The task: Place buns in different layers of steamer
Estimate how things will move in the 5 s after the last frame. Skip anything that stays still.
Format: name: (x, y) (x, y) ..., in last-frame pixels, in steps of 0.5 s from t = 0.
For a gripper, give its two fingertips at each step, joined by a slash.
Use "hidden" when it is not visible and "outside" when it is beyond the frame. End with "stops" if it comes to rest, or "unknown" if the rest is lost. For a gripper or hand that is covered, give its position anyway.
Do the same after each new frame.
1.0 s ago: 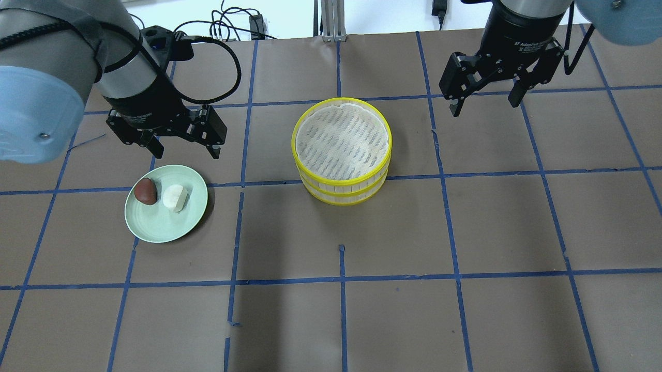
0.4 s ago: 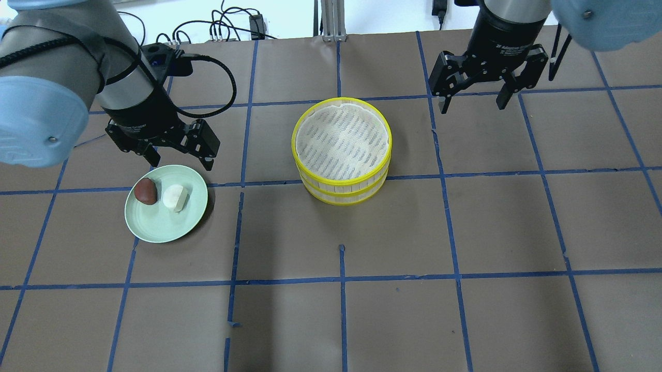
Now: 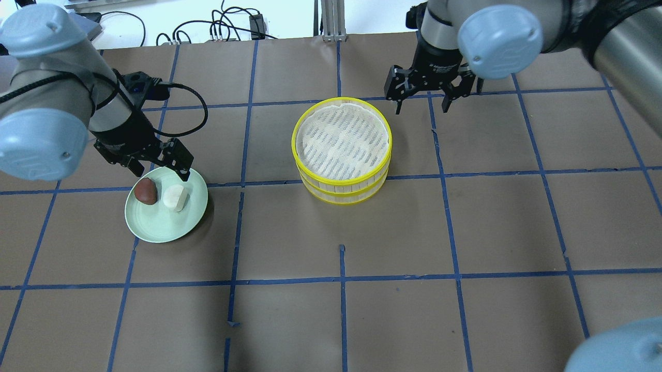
white bun: (175, 197) (175, 197) (173, 197) (171, 187) (219, 156) (296, 148) (337, 154) (330, 149) (335, 140) (352, 132) hidden
yellow-rimmed steamer layer: (341, 146) (341, 146) (339, 146) (355, 140) (420, 126) (467, 124) (477, 129) (467, 126) (444, 122) (414, 119) (359, 124)
robot's left gripper: (145, 174)/(187, 178) (155, 188)/(191, 192) (156, 192)/(189, 196) (166, 189)/(182, 191) (201, 149)/(204, 149) (306, 140)/(309, 139) (338, 154)/(355, 150) (301, 139)/(338, 136) (299, 140)/(336, 136) (245, 131)/(281, 134) (162, 169)/(194, 176)
robot's right gripper: (398, 111)/(442, 110) (365, 135)/(404, 134) (376, 144)/(391, 144) (394, 144)/(398, 144) (477, 111)/(481, 110) (518, 109)/(522, 108) (528, 117)/(533, 116) (518, 115)/(522, 114) (508, 115)/(513, 114) (468, 118)/(472, 118) (400, 127)/(403, 128)

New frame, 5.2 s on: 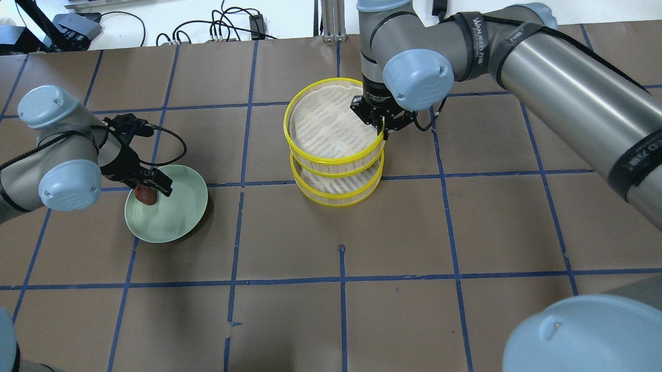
brown bun: (146, 191) (146, 191) (146, 183) (147, 171) (183, 148) (241, 138) (302, 131) (338, 127) stops
yellow-rimmed steamer layer: (334, 127) (332, 138) (332, 144) stops
robot's left gripper: (141, 185)/(172, 191) (124, 194)/(156, 201) (135, 197)/(151, 200) (141, 178)/(144, 179) (171, 152)/(174, 153) (266, 132)/(268, 132) (321, 127)/(324, 127) (333, 135)/(342, 132) (314, 132)/(352, 124) (244, 126)/(286, 124) (181, 140)/(227, 143)
robot's right gripper: (384, 135)/(388, 136) (378, 150)/(381, 151) (378, 151)/(381, 152) (379, 154)/(382, 154) (379, 156)/(386, 157) (393, 136)/(429, 140) (464, 119)/(515, 117) (462, 119)/(517, 113) (453, 115)/(509, 111) (443, 110)/(498, 108) (444, 111)/(500, 109)

